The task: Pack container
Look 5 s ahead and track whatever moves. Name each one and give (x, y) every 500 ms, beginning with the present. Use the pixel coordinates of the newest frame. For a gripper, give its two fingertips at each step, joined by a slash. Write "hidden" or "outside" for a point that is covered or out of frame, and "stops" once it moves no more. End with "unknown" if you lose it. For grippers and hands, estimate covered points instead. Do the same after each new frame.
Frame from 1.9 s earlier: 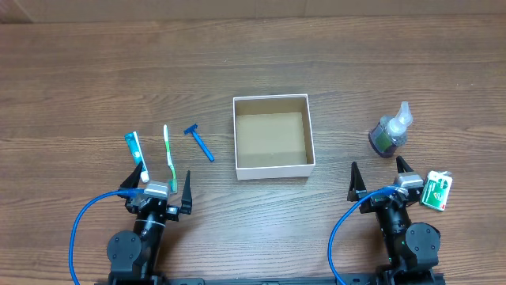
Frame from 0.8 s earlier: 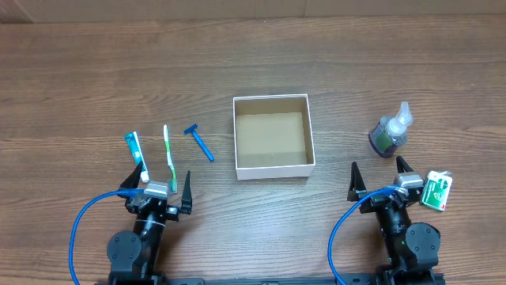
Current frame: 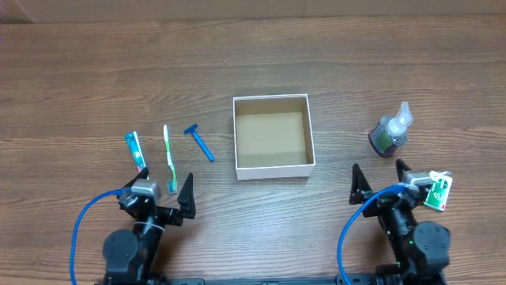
clear soap pump bottle: (391, 133) (391, 133) (391, 133) (391, 133) (394, 133) (385, 107) (302, 121) (259, 125) (258, 111) (262, 117) (264, 119)
robot's left gripper: (148, 170)/(189, 175) (127, 156)/(175, 157) (135, 152)/(180, 151) stops
robot's right gripper: (356, 166)/(397, 162) (388, 119)/(435, 129) (393, 108)/(434, 119) (389, 117)/(416, 121) (395, 118)/(407, 120) (386, 94)/(398, 94) (274, 91)/(277, 90) (251, 87)/(256, 86) (256, 72)/(262, 71) (247, 83)/(270, 78) (251, 86)/(278, 80)

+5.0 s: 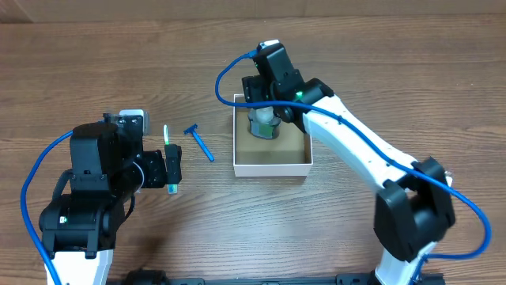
small green packet: (436, 191) (436, 191) (436, 191) (436, 191) (434, 191) (420, 168) (380, 102) (340, 110) (299, 119) (291, 121) (291, 121)
robot's left gripper: (134, 152)/(179, 150) (134, 152)/(179, 150) (133, 150)/(178, 148) (133, 148)/(178, 147) (133, 148)/(178, 147) (133, 148)/(178, 147) (133, 147)/(178, 145) (133, 147)/(178, 145) (133, 147)/(178, 145) (132, 146)/(177, 145) (155, 146)/(197, 139)
robot's right gripper: (251, 86)/(278, 80) (394, 88)/(431, 118) (444, 163)/(470, 198) (422, 180)/(450, 209) (425, 184)/(441, 201) (423, 174)/(433, 186) (343, 93)/(360, 94) (288, 110)/(304, 111) (281, 116)/(304, 118) (356, 73)/(400, 89) (397, 116)/(434, 139)

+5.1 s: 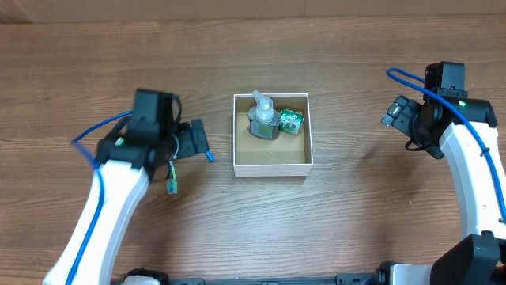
blue razor: (199, 142) (199, 142) (199, 142) (200, 142) (202, 142) (203, 142) (202, 108) hidden (277, 150) stops
robot's left gripper: (162, 147)/(202, 136) (185, 155)/(216, 138) (190, 153)/(214, 136) (181, 151)/(208, 134) (192, 146)/(209, 138) (204, 144)/(205, 143) (203, 103)/(204, 103) (275, 124)/(275, 124) (259, 136)/(273, 149) (128, 117)/(169, 105) (159, 163)/(188, 152)

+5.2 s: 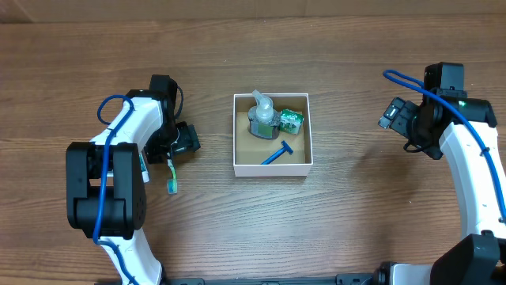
green and white toothbrush: (170, 160) (177, 159) (213, 122) hidden (270, 147) stops
teal toothpaste tube: (137, 156) (137, 156) hidden (137, 156) (137, 156) (137, 156) (137, 156) (137, 156) (138, 154) hidden (276, 150)
robot's left gripper: (163, 161)/(193, 150) (175, 161)/(181, 159) (180, 153)/(180, 153) (276, 115)/(276, 115) (266, 128)/(278, 140) (156, 114)/(194, 113) (115, 169)/(144, 149) (134, 168)/(151, 158) (142, 153)/(142, 153) (259, 116)/(259, 116) (258, 135)/(269, 147)

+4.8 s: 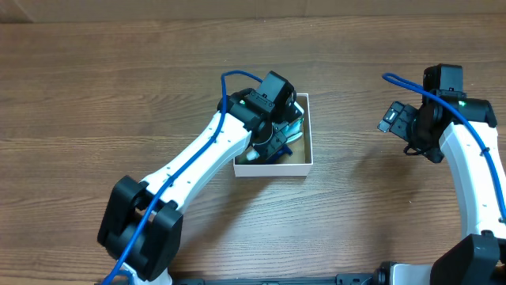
teal toothpaste tube: (276, 141) (277, 154) stops
robot's left gripper: (264, 135)/(270, 142) (219, 92)/(248, 104) (129, 84)/(174, 76) (124, 110)/(171, 103) (101, 188)/(154, 183) (108, 214)/(159, 209) (108, 214)/(159, 209) (108, 214)/(159, 209) (108, 214)/(159, 209) (109, 206)/(159, 201) (129, 165)/(175, 167)
robot's right gripper: (386, 128)/(424, 149) (375, 123)/(412, 140) (345, 86)/(385, 91) (371, 92)/(414, 103) (376, 149)/(418, 160) (374, 155)/(416, 166) (363, 161)/(404, 160) stops

